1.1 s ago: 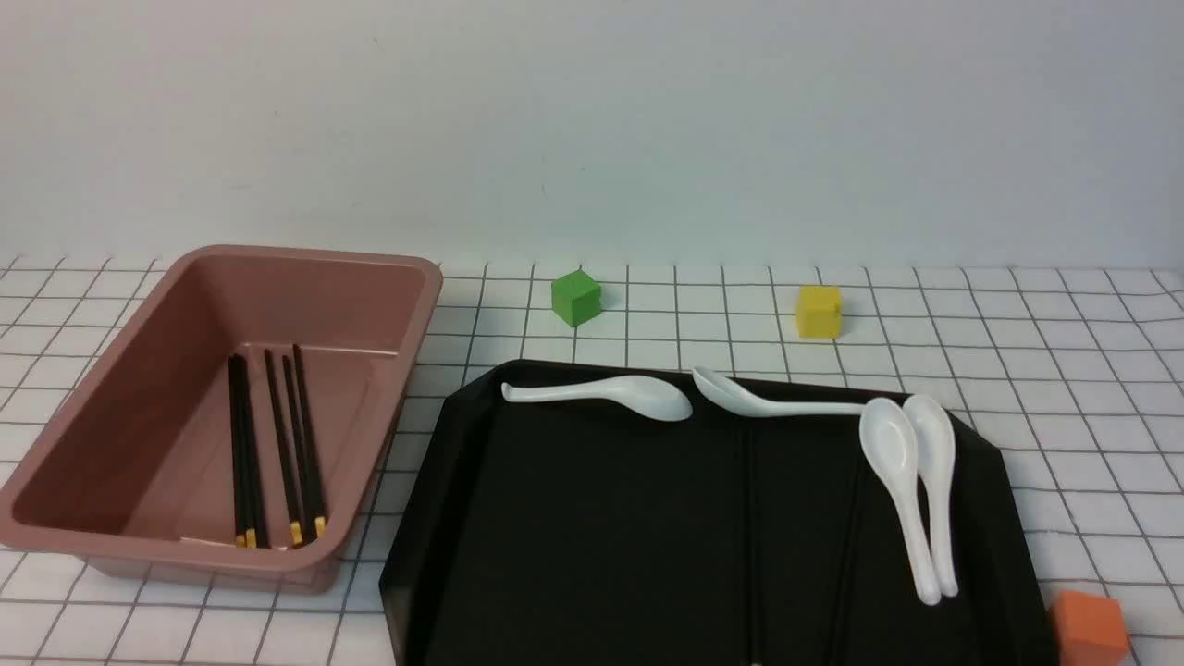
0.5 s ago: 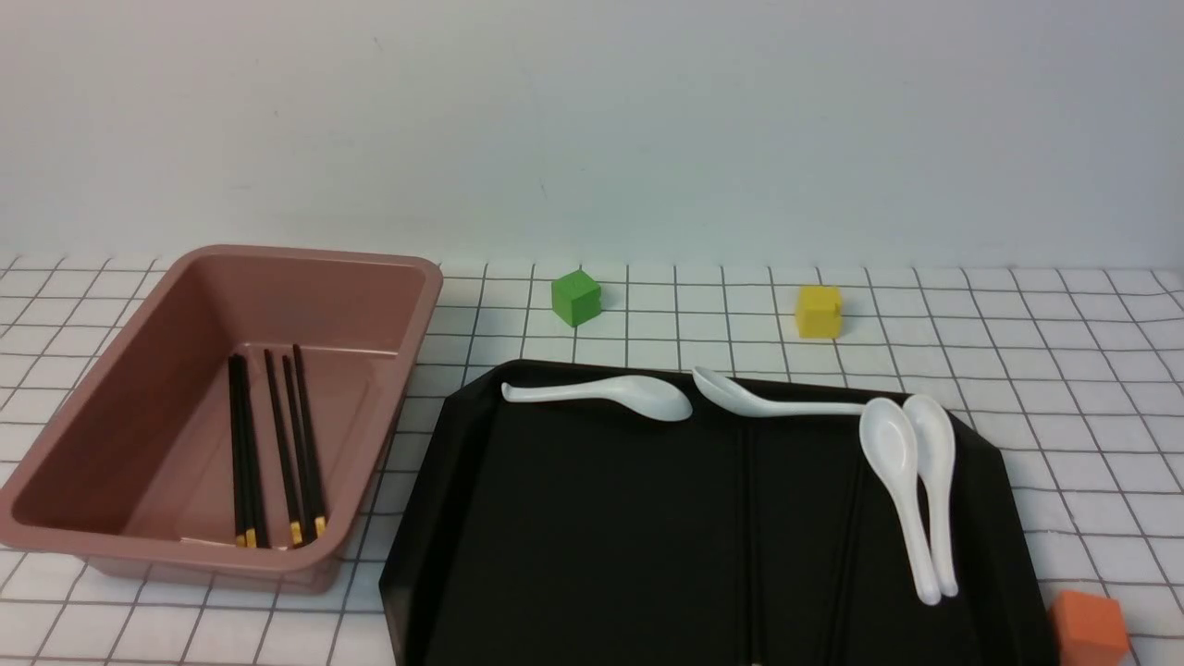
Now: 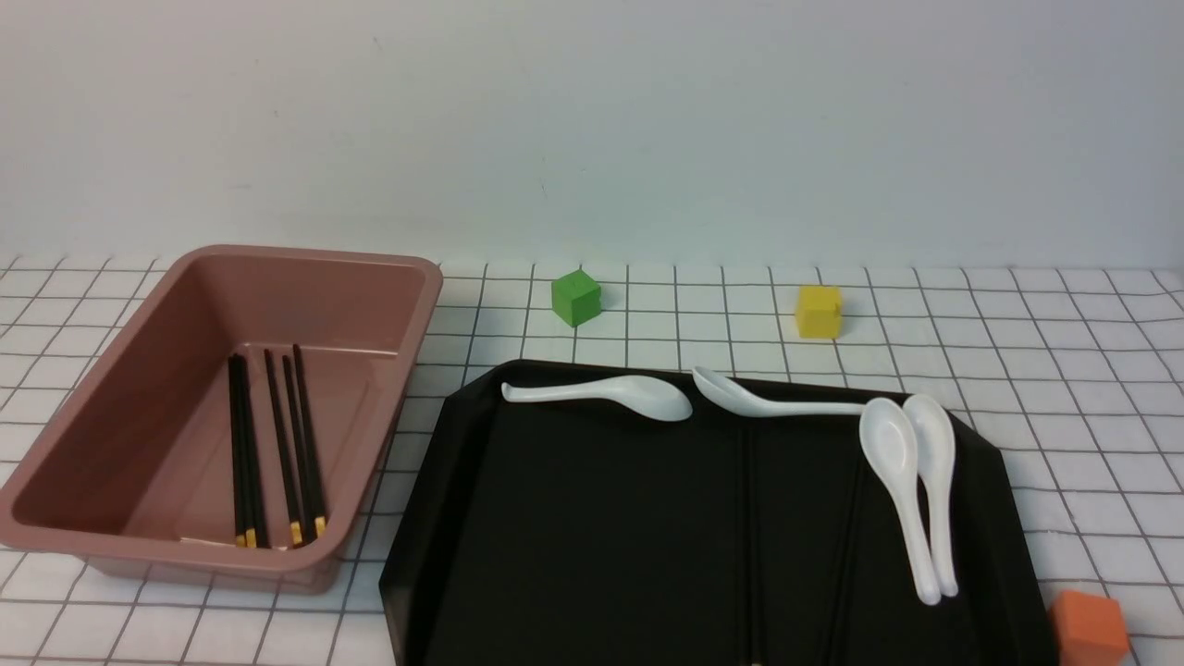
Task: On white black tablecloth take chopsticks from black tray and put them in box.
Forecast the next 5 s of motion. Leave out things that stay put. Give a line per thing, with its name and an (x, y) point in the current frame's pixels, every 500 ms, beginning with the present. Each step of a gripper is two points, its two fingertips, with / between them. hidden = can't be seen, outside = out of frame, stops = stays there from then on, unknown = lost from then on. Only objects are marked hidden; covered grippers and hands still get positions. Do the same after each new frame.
black chopsticks with gold bands: (753, 549) (753, 549) (753, 549) (753, 549) (753, 549) (753, 549) (743, 534) (730, 515) (631, 426) (330, 313) (269, 395)
robot's right gripper: outside outside outside outside outside (760, 644)/(790, 644) (730, 659)/(792, 652) (752, 660)/(776, 658) (655, 498)/(681, 499) (262, 362)/(289, 359) (291, 427)/(330, 418)

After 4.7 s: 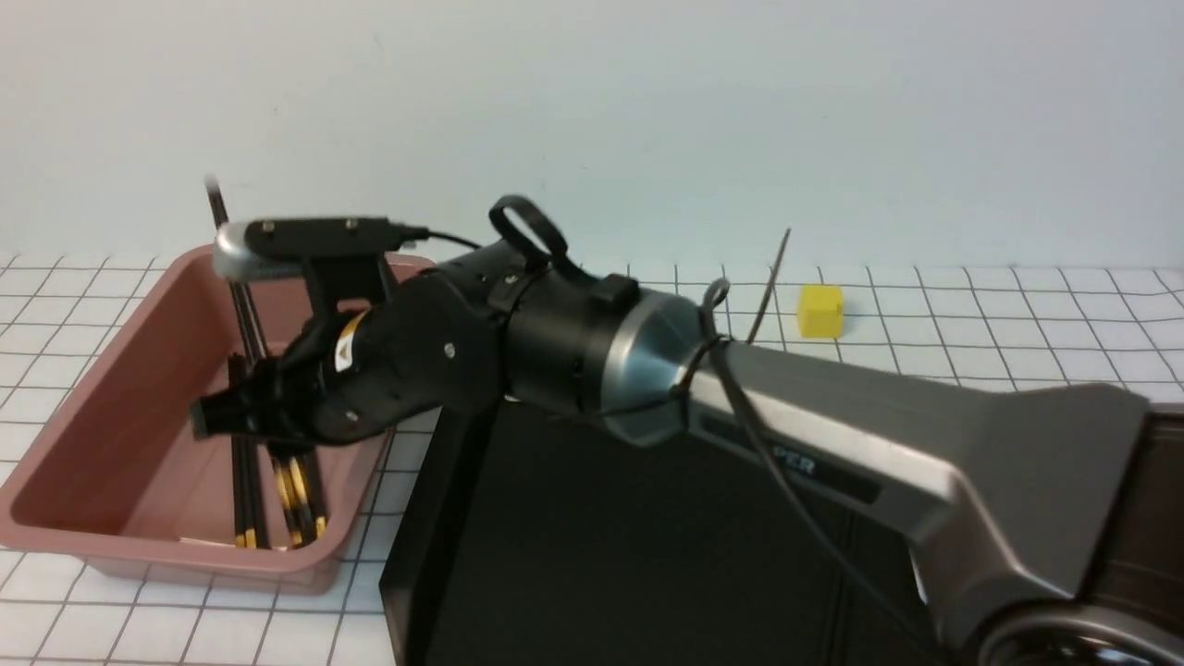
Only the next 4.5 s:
black chopsticks with gold bands: (259, 357) (276, 420) (283, 446) stops
robot's right gripper: (258, 423)/(297, 415) (421, 292)/(424, 291) (952, 196)/(952, 196) (889, 553)/(891, 551) (879, 594)/(881, 591) (901, 595)/(904, 590) outside outside stops

